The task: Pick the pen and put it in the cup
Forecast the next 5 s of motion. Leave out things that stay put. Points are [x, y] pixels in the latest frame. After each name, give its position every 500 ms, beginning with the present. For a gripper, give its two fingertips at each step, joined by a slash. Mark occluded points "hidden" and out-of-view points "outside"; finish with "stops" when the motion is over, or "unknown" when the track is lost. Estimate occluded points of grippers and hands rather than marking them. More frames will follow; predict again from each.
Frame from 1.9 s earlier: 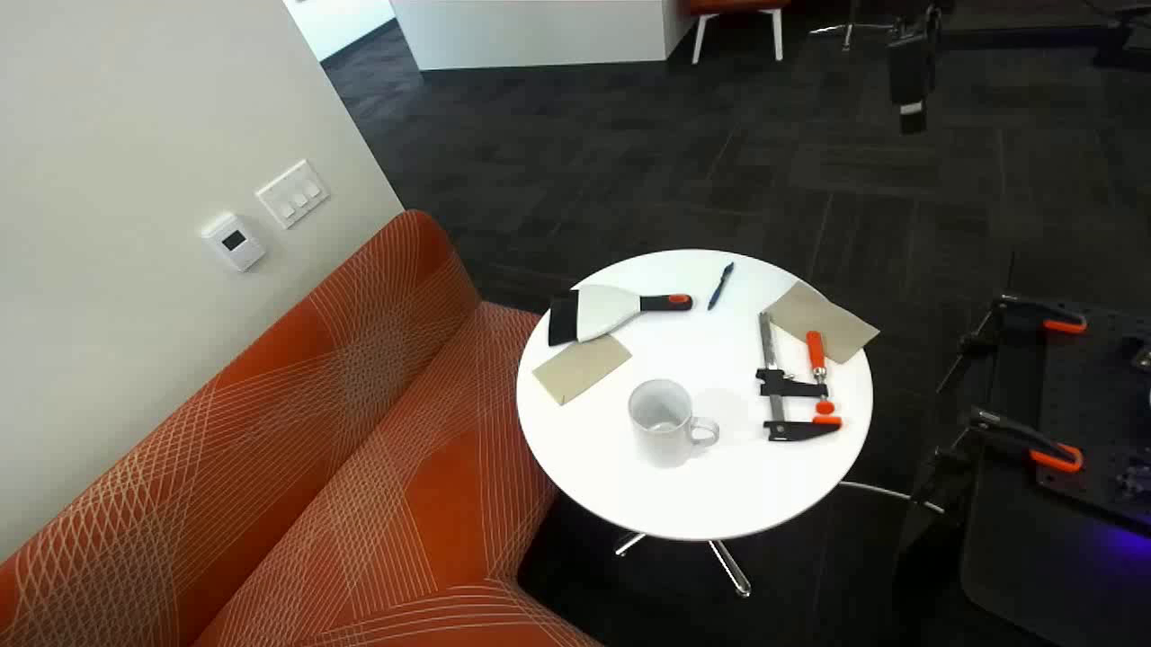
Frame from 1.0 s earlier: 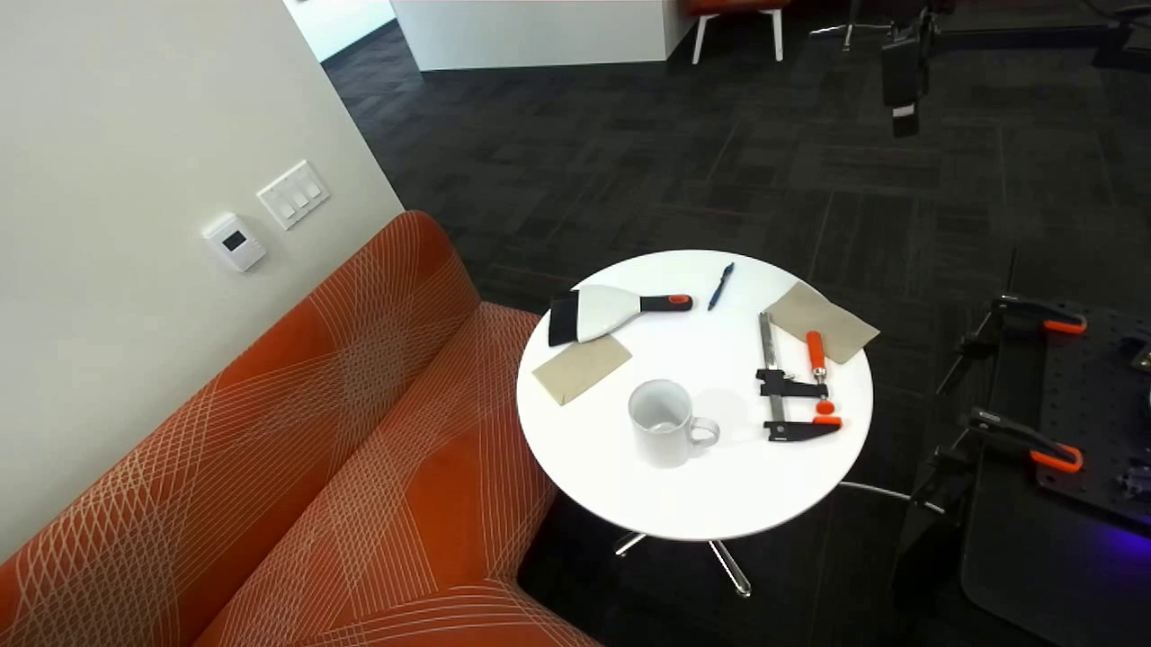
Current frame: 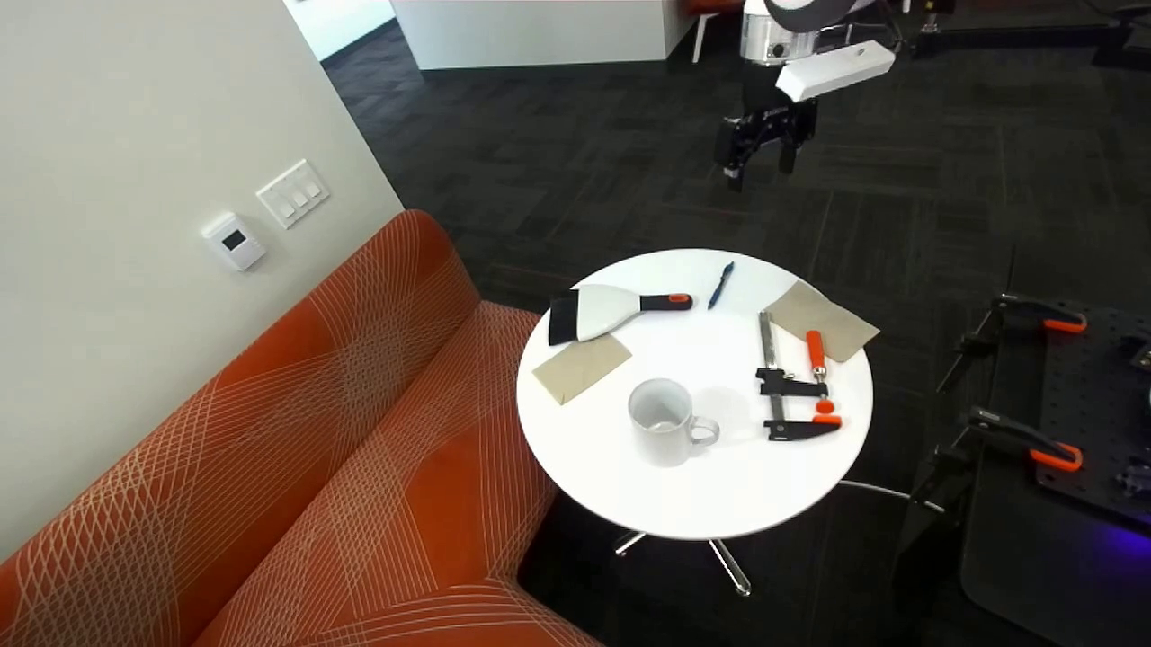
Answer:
gripper: [783, 172]/[737, 190] [753, 211]/[700, 219] [735, 234]/[684, 234] [735, 231]/[685, 231] [747, 233]/[698, 229] [750, 249]/[704, 243] [750, 261]/[707, 255] [751, 269]/[709, 263] [740, 273]/[717, 269] [729, 271]/[722, 269] [717, 252]/[709, 252]

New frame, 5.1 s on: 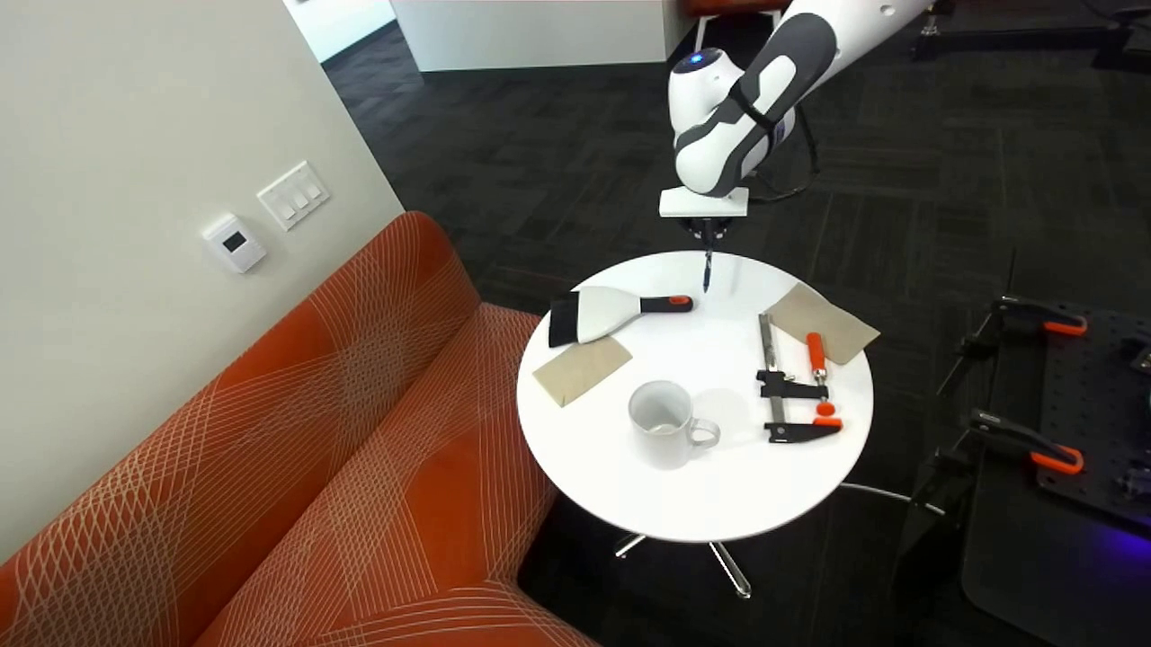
blue pen: [707, 268] [708, 253] [721, 241] [743, 227] [766, 211] [770, 208] [752, 215] [725, 234] [698, 263] [673, 291] [675, 313]
gripper: [715, 243]/[707, 243] [702, 225]/[694, 228] [698, 217]/[689, 222] [705, 211]/[699, 219] [722, 203]/[719, 211] [723, 204]/[720, 213] [711, 211]/[710, 219] [679, 240]/[682, 246] [662, 264]/[669, 269] [651, 295]/[662, 298] [662, 316]/[675, 318]

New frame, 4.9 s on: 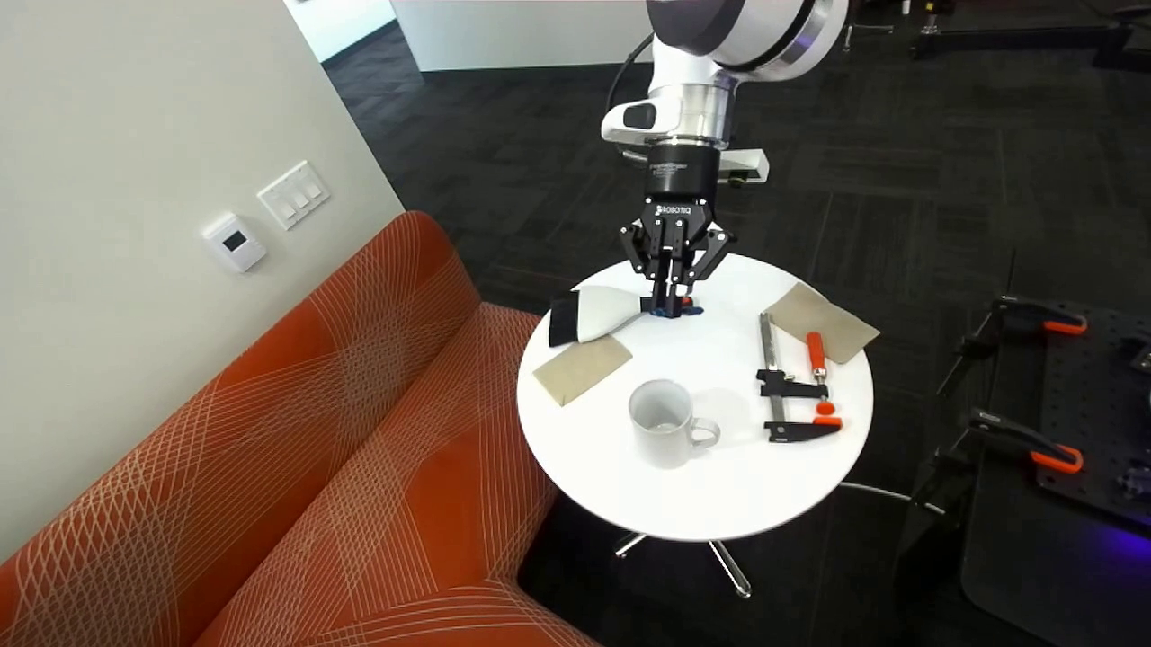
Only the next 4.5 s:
blue pen: [674, 311] [676, 319] [667, 329] [665, 339] [662, 353] [659, 371] [657, 383] [655, 395] [658, 412] [662, 428]
gripper: [658, 313]/[670, 315] [663, 320]/[677, 321] [657, 329]/[671, 330] [658, 335]/[672, 337] [652, 352]/[666, 354] [650, 370]/[664, 371] [645, 383]/[659, 384] [645, 394]/[658, 395] [649, 401]/[662, 402] [624, 395]/[671, 399]

